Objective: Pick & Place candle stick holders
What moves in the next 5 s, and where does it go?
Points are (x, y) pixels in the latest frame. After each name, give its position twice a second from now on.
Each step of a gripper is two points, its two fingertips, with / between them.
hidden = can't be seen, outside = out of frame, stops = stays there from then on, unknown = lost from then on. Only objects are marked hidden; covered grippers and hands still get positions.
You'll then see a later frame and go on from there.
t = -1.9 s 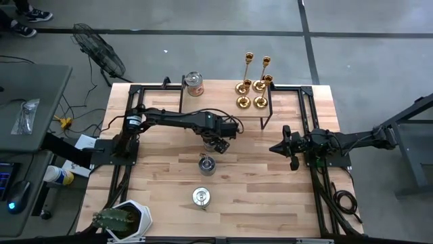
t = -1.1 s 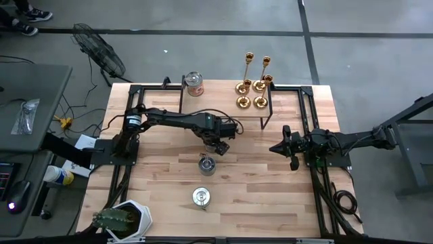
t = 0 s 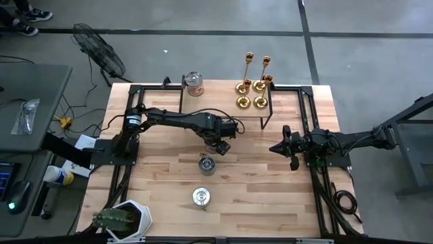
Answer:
glass jar with metal lid: (211, 143) (211, 144) (210, 138) (212, 120) (214, 103) (216, 92) (216, 88) (215, 87) (214, 88) stops
robot's left gripper: (208, 137)/(219, 147) (207, 138)/(218, 147) (204, 133)/(217, 142) (204, 114)/(218, 122) (202, 96)/(217, 102) (207, 86)/(222, 90) (205, 84)/(220, 87) (205, 84)/(220, 88) (206, 83)/(221, 88) (206, 83)/(222, 88) (207, 73)/(223, 80)

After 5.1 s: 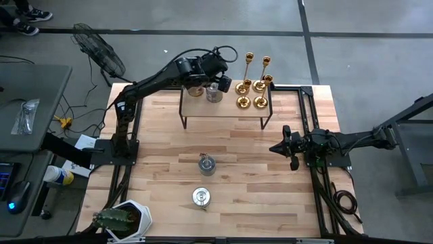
glass jar with metal lid: (214, 91) (214, 91) hidden hidden hidden hidden hidden (214, 85) stops
robot's left gripper: (207, 74)/(223, 80) (211, 93)/(217, 98) (213, 104)/(213, 104) (214, 102)/(214, 102) (212, 94)/(212, 94) (210, 89)/(210, 89) (201, 96)/(201, 96) (194, 91)/(194, 91) (191, 85)/(191, 85) (190, 85)/(190, 85) (195, 108)/(195, 108)

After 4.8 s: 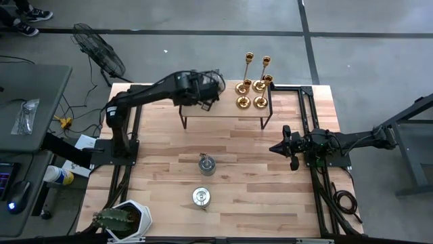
robot's left gripper: (191, 92)/(191, 92) (197, 121)/(197, 121) (187, 137)/(196, 144) (190, 142)/(204, 154) (191, 144)/(203, 158) (194, 145)/(207, 159) (200, 153)/(212, 167) (201, 157)/(213, 171) stops

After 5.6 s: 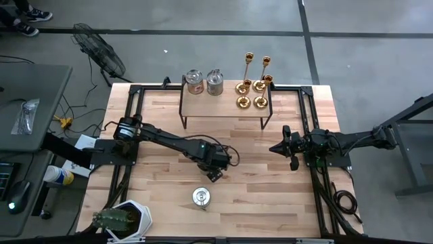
glass jar with metal lid: (206, 165) (206, 158) (205, 151) (205, 134) (203, 115) (199, 103) (196, 102) stops
robot's left gripper: (204, 159)/(213, 172) (201, 160)/(211, 172) (202, 150)/(213, 162) (200, 130)/(214, 140) (196, 109)/(211, 115) (191, 98)/(207, 102) (188, 99)/(203, 102) (187, 99)/(203, 101) (186, 99)/(202, 102) (185, 97)/(202, 100) (185, 88)/(203, 93)

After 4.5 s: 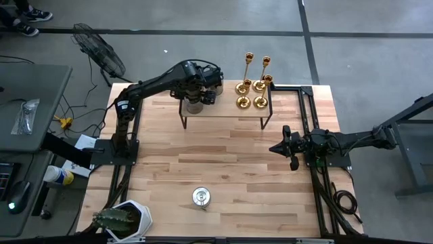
robot's left gripper: (185, 97)/(202, 100) (185, 88)/(203, 93) (189, 80)/(206, 89) (195, 88)/(211, 100) (200, 126)/(213, 142) (188, 154)/(203, 167) (189, 180)/(207, 187) (195, 192)/(213, 198) stops

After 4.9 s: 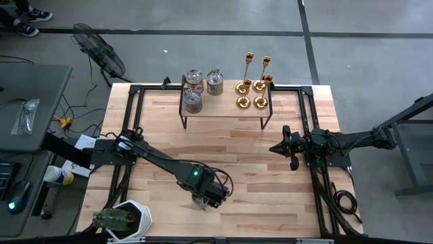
glass jar with metal lid: (201, 197) (201, 197) (201, 197) (201, 197) (201, 198) (202, 198) (202, 199) (202, 199) (204, 197) (211, 186) (216, 153)
robot's left gripper: (195, 189)/(210, 199) (195, 189)/(210, 199) (195, 188)/(210, 199) (193, 187)/(209, 198) (195, 188)/(210, 200) (196, 192)/(210, 204) (196, 194)/(209, 207) (195, 195)/(208, 208) (196, 195)/(208, 206) (205, 185)/(219, 195) (209, 147)/(224, 155)

